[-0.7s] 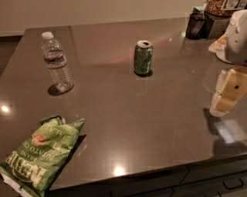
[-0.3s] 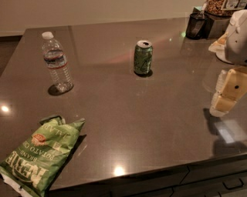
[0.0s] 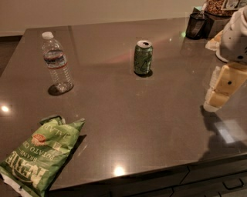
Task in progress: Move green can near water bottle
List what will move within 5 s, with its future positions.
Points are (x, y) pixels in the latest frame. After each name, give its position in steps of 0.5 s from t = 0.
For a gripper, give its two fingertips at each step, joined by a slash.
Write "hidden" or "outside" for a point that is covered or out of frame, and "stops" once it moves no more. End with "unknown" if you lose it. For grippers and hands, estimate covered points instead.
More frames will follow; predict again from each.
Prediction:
green soda can: (143, 58) (143, 58) (143, 58) (143, 58) (143, 58) (143, 58) (143, 58) (143, 58) (137, 58) (125, 57) (107, 57)
robot gripper: (209, 109)/(206, 47) (191, 93)/(200, 40) (173, 79)/(191, 35) (158, 70)/(181, 32) (149, 66)/(172, 31) (139, 62)/(163, 31) (136, 59)/(154, 36) (137, 57)/(146, 43) (131, 55)/(138, 44) (120, 55)/(126, 44) (101, 56)/(108, 45)

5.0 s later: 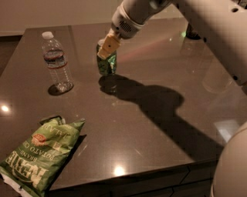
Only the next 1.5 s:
green soda can: (107, 57) (100, 61) (93, 65) (88, 67)
robot gripper: (101, 56)/(108, 45) (94, 60)/(101, 48) (88, 63)/(94, 51) (83, 66)/(90, 53)

